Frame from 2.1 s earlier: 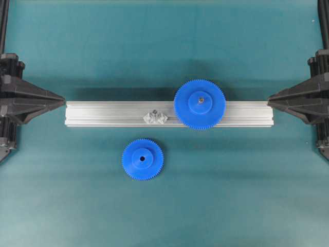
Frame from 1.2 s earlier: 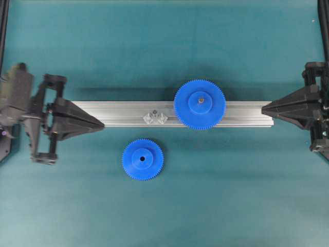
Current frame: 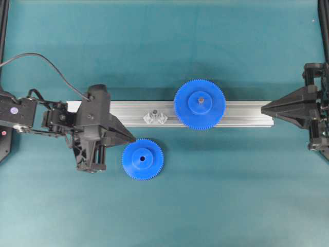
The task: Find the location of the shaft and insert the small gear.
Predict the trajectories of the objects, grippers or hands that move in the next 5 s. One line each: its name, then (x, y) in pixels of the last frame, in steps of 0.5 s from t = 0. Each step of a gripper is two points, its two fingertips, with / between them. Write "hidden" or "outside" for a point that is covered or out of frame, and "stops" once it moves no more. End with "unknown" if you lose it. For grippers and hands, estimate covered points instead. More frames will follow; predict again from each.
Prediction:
robot's left gripper: (130, 141)/(130, 144) (134, 144)/(134, 146) (136, 147)/(136, 150) (135, 149)/(135, 152) (140, 150)/(140, 152) (143, 152)/(143, 154) (144, 153)/(144, 156) (142, 154)/(141, 156) (142, 155)/(142, 157) (142, 142)/(140, 171) (146, 141)/(143, 174)

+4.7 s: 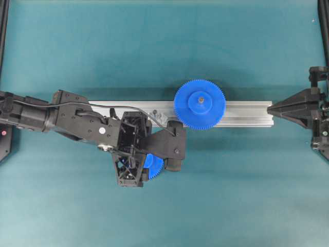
small blue gear: (143, 160) (143, 160) (143, 160) (143, 160) (143, 160) (143, 159) (142, 159) (142, 158) (148, 154) (154, 150) (157, 141)
robot's left gripper: (145, 141)/(142, 173) (145, 141)/(142, 174) (146, 142)/(143, 174) (145, 142)/(142, 175) (145, 143)/(142, 175) (144, 143)/(142, 174) (142, 147)/(140, 170) (144, 147)/(142, 170) (148, 145)/(144, 168) (159, 136)/(155, 161) (158, 123)/(154, 149)

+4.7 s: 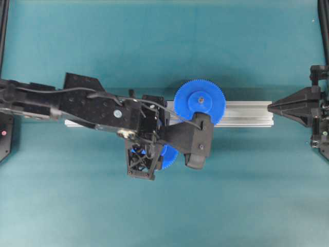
small blue gear: (156, 148) (158, 135) (159, 122) (160, 113) (161, 114) (159, 116) (156, 117) (157, 116) (156, 115) stops
robot's left gripper: (158, 133)/(154, 158) (155, 117)/(152, 143) (159, 104)/(156, 130) (159, 93)/(156, 119) (161, 98)/(158, 123) (159, 101)/(156, 125) (156, 102)/(153, 126) (158, 103)/(155, 126) (155, 101)/(152, 124) (152, 98)/(150, 121) (157, 97)/(155, 121)

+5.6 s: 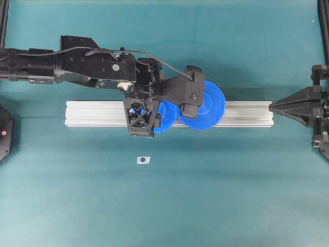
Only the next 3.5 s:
robot's left gripper: (154, 98)/(151, 122) (155, 101)/(152, 124) (156, 101)/(153, 123) (155, 96)/(152, 124) (162, 93)/(160, 121) (161, 90)/(158, 119) (158, 88)/(156, 117) (155, 88)/(154, 117)

